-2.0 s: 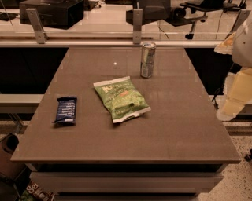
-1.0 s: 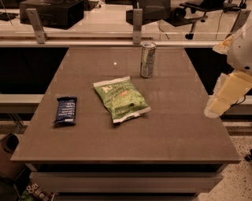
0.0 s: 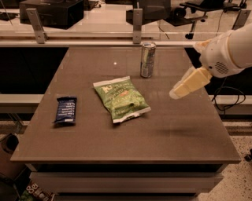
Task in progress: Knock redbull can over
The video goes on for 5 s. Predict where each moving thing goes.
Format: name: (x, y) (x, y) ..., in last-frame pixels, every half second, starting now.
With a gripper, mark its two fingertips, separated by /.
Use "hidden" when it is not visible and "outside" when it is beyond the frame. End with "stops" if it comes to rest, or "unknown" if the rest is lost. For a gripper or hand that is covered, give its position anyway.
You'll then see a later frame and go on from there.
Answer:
silver and blue Red Bull can: (148, 60) (148, 60) (148, 60) (148, 60) (148, 60) (148, 60) (148, 60) (148, 60) (147, 60) (145, 61) (143, 61)
robot gripper with yellow fingers: (172, 95)/(195, 46) (161, 86)/(186, 46) (153, 79)/(179, 46) (147, 74)/(174, 45) (143, 68)/(171, 42) (139, 65)/(165, 39) (135, 64)/(161, 39) (134, 64)/(158, 42) (133, 62)/(154, 44) (134, 59)/(150, 45) (134, 57)/(147, 47)

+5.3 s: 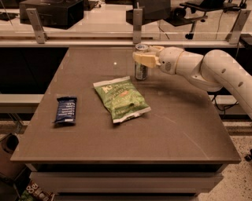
silver and blue Red Bull can: (141, 62) (143, 60) (147, 56) (154, 54) (161, 55) (166, 56) (164, 58) (158, 60) (153, 60) (147, 60) (145, 60)
robot gripper with yellow fingers: (134, 56)/(145, 48) (136, 53)/(147, 47) (140, 49)/(151, 42) (146, 48)/(157, 40) (151, 49)/(161, 40) (154, 52)/(162, 42) (151, 54)/(159, 44) (146, 57)/(154, 46) (139, 59)/(146, 48) (133, 61)/(140, 51) (131, 62)/(138, 52)

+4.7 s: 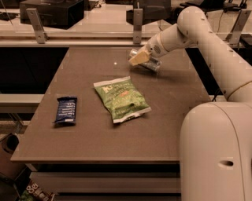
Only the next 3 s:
silver and blue Red Bull can: (145, 60) (144, 61) (141, 62) (140, 62) (139, 62) stops
robot gripper with yellow fingers: (131, 62)/(138, 52) (129, 63)/(136, 52) (127, 64)/(134, 53) (126, 64)/(133, 54) (124, 64)/(132, 55) (123, 66)/(133, 54) (122, 70)/(136, 49)

